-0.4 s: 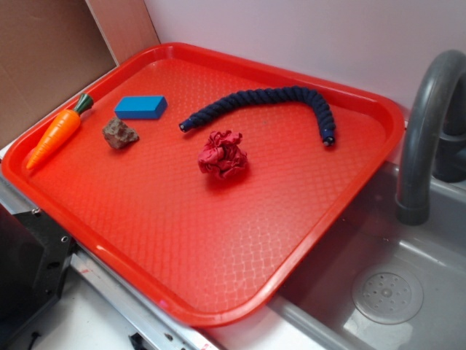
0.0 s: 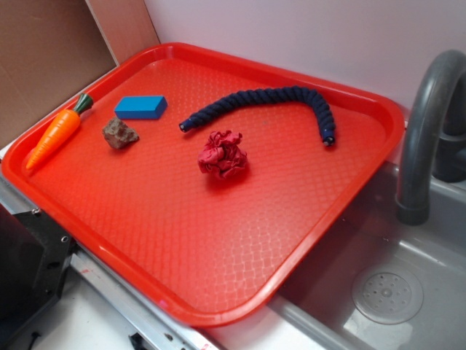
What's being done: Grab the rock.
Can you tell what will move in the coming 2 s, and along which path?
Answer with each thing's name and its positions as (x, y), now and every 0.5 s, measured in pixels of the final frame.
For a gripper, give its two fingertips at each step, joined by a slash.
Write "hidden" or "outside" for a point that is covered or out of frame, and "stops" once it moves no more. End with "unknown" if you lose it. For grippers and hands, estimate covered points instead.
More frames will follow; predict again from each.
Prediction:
robot's right gripper: outside outside/(43, 14) (52, 71)/(105, 54) (91, 123)/(139, 115) (110, 138)/(151, 133)

